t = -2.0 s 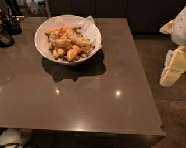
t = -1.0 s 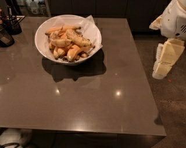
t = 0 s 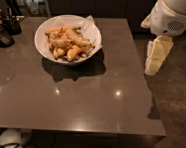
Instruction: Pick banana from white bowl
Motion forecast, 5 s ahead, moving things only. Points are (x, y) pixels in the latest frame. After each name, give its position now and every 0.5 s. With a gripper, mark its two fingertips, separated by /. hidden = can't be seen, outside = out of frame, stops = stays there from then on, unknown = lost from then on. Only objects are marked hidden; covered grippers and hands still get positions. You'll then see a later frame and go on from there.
robot gripper: (150, 73)/(142, 26) (136, 62)/(130, 18) (122, 51)/(118, 11) (110, 43)/(108, 6) (100, 41)/(101, 7) (91, 40)/(95, 8) (85, 39)/(90, 11) (83, 38)/(88, 14) (82, 39)/(87, 17) (81, 41)/(85, 21) (80, 43)/(84, 25)

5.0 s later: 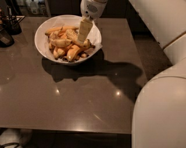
brown-spotted banana: (78, 38) (78, 38) (78, 38) (77, 38) (77, 37) (77, 35) (77, 32) (77, 30) (75, 29) (73, 31) (72, 34)
robot gripper: (80, 43)/(84, 25) (79, 44)/(83, 28) (78, 45)/(82, 31) (78, 46)/(82, 33) (79, 44)/(82, 33) (80, 42)/(81, 32) (81, 38)/(81, 28) (82, 36)/(81, 25) (80, 35)/(79, 24) (79, 37)/(77, 24) (80, 40)/(77, 26)

